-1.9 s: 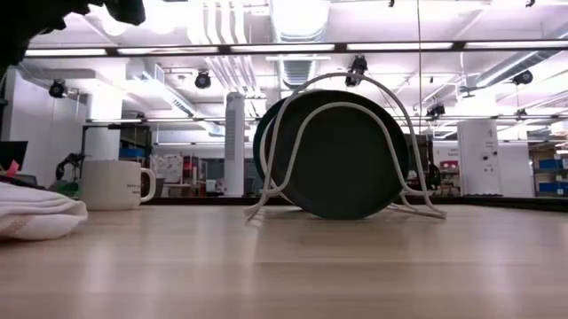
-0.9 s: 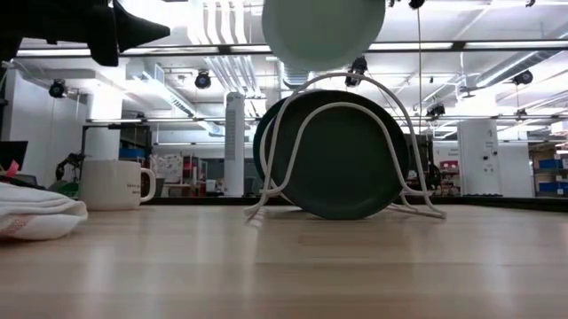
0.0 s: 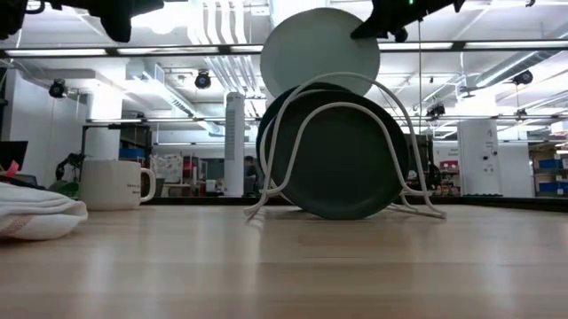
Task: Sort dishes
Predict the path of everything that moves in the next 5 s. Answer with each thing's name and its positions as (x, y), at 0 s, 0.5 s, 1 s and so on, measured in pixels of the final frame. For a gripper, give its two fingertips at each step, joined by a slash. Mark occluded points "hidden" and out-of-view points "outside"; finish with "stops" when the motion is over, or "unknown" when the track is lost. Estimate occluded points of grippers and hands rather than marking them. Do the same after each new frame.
pale green plate: (320, 62) (316, 90) (317, 116) (326, 132) (335, 134) (339, 136) (334, 137) (324, 142) (313, 147) (308, 148) (308, 148)
white wire dish rack: (343, 148) (335, 144) (324, 144) stops
robot's left gripper: (162, 6)/(162, 6) (162, 7)/(162, 7) (162, 7)/(162, 7) (162, 7)/(162, 7) (162, 7)/(162, 7) (162, 8)/(162, 8) (162, 8)/(162, 8) (162, 8)/(162, 8) (162, 8)/(162, 8) (171, 19)/(171, 19) (189, 49)/(189, 49)
robot's right gripper: (354, 38)/(354, 38) (344, 62)/(344, 62) (340, 78)/(340, 78) (343, 93)/(343, 93) (342, 93)/(343, 94) (340, 88)/(342, 89) (338, 87)/(342, 89) (338, 68)/(343, 72) (344, 83)/(350, 87) (364, 98)/(369, 103) (376, 118)/(378, 118)

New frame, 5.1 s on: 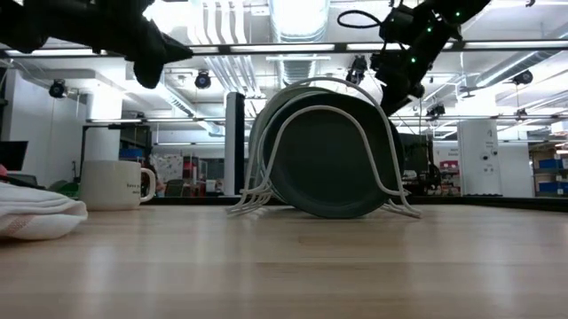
pale green plate: (308, 148) (308, 148) (308, 148) (308, 148) (308, 148) (308, 148) (309, 148) (315, 148) (320, 148) stops
robot's left gripper: (191, 53)/(191, 53) (195, 58)/(195, 58) (195, 62)/(195, 62) (229, 106)/(229, 106) (249, 144)/(249, 144) (248, 151)/(248, 151) (233, 138)/(233, 138) (247, 156)/(247, 156) (254, 154)/(254, 154) (239, 162)/(239, 162) (239, 161)/(239, 161)
robot's right gripper: (378, 119)/(380, 119) (360, 112)/(361, 112) (372, 116)/(372, 116) (385, 146)/(386, 146) (367, 140)/(368, 140) (367, 134)/(368, 134) (382, 117)/(382, 117) (380, 125)/(381, 125) (377, 124)/(378, 124) (401, 123)/(402, 123) (384, 129)/(385, 129)

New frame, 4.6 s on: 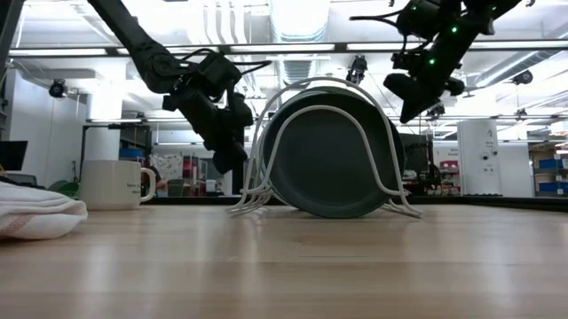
robot's left gripper: (239, 161)/(239, 161) (239, 161)/(239, 161) (232, 161)/(232, 161) (224, 148)/(224, 148) (236, 153)/(236, 153) (216, 171)/(216, 171) (213, 158)/(213, 158) (173, 77)/(173, 77) (150, 71)/(150, 71) (138, 85)/(138, 85) (160, 100)/(160, 100)
robot's right gripper: (402, 122)/(403, 122) (380, 128)/(381, 128) (377, 126)/(378, 126) (406, 126)/(407, 126) (401, 134)/(402, 134) (407, 146)/(408, 146) (408, 125)/(408, 125) (410, 54)/(410, 55) (428, 65)/(427, 66) (443, 73)/(442, 74) (451, 85)/(449, 86)

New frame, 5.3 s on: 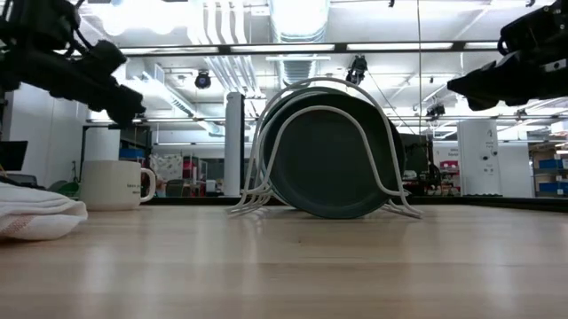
robot's left gripper: (149, 108)/(149, 108) (131, 111)/(131, 111) (132, 114)/(132, 114) stops

